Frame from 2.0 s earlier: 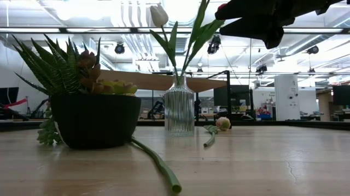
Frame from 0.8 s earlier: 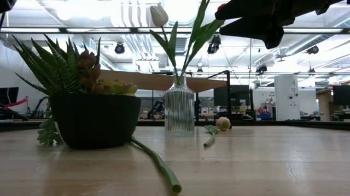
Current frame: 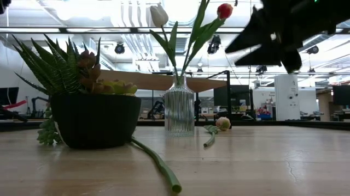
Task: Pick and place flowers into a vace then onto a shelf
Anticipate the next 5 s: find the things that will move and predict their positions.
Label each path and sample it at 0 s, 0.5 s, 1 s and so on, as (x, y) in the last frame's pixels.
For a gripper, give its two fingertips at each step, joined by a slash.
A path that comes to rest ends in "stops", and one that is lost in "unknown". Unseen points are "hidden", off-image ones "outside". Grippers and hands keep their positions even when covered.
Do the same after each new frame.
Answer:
pale pink flower with green stem: (215, 131) (215, 131) (215, 131) (215, 131) (215, 131) (218, 132) (249, 130) (268, 103) (295, 10) (262, 5) (192, 2)
robot's right gripper: (224, 54)/(233, 64) (213, 104)/(225, 111) (204, 116)/(223, 120) (203, 120)/(223, 126) (207, 129)/(225, 133) (219, 136)/(226, 137) (231, 138)/(231, 138) (260, 102)/(260, 102) (260, 1)/(260, 1) outside outside

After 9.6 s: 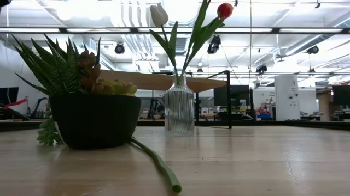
robot's right gripper: outside outside outside outside outside outside/(269, 6) (274, 17)/(269, 24) (274, 11)/(269, 18) outside/(269, 6) stops

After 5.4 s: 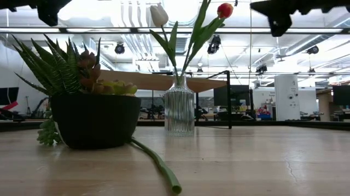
pink-red tulip with long stem: (145, 149) (145, 149) (145, 149) (145, 149) (145, 149) (167, 145) (194, 139) (222, 134) (227, 139) stops
robot's right gripper: outside/(250, 5) outside/(223, 16) outside/(191, 22) (127, 69)/(154, 85) (129, 123)/(157, 128) (140, 163)/(162, 160) (180, 177)/(180, 177) (276, 139)/(276, 139) (278, 130)/(279, 128) (203, 124)/(215, 119) (201, 132)/(211, 126)

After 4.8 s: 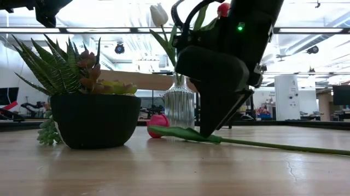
pink-red tulip with long stem: (227, 139) (227, 139) (222, 139) (229, 110) (243, 65) (257, 20) (256, 20) (167, 7) (156, 8) stops
robot's right gripper: (202, 132)/(213, 126) (200, 142)/(210, 136) (211, 145)/(212, 144) (228, 112)/(228, 112) (224, 24)/(224, 24) outside outside outside outside outside outside

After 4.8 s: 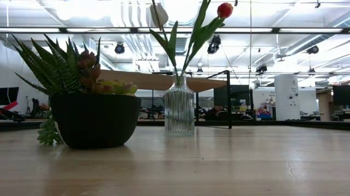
pink-red tulip with long stem: (155, 9) (157, 8) (158, 8) (181, 3) hidden hidden hidden (97, 6) (72, 6) (56, 7) hidden
robot's right gripper: outside outside outside outside outside outside outside (259, 19)/(257, 21) (266, 46)/(264, 47) (264, 43)/(262, 45) (264, 44)/(262, 45)

